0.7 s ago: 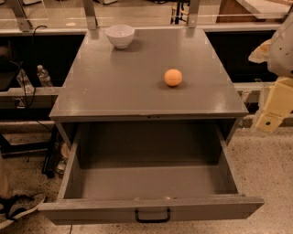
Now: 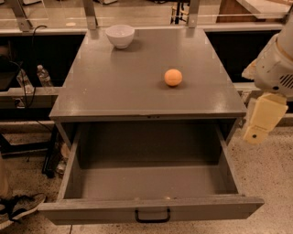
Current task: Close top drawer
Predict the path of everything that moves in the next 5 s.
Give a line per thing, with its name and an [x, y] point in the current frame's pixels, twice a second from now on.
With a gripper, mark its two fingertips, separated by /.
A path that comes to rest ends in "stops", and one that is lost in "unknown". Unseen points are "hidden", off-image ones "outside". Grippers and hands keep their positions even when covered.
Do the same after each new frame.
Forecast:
grey drawer with black handle: [151, 173] [151, 173] [151, 173] [151, 173] [151, 173] [151, 173] [151, 173] [151, 173] [151, 172] [150, 167] [150, 163]
robot gripper with yellow fingers: [248, 142]/[243, 75] [242, 160]/[242, 108] [236, 178]/[240, 141] [233, 186]/[239, 167] [232, 189]/[236, 179] [228, 205]/[231, 196] [227, 218]/[229, 210] [226, 224]/[229, 217] [224, 229]/[227, 222] [211, 220]/[214, 215] [206, 214]/[209, 209]

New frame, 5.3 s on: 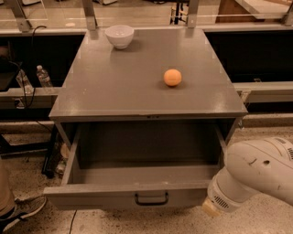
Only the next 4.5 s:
grey drawer with black handle: [150, 162] [150, 156] [149, 145] [149, 140] [149, 136] [149, 135] [148, 133] stops
robot gripper with yellow fingers: [204, 210]/[207, 206] [197, 200]/[200, 196] [192, 191]/[195, 187] [184, 173]/[186, 169] [183, 171]/[185, 167] [181, 162]/[184, 159] [181, 157]/[184, 154] [184, 155]/[186, 152] [191, 158]/[194, 154] [204, 165]/[207, 161]

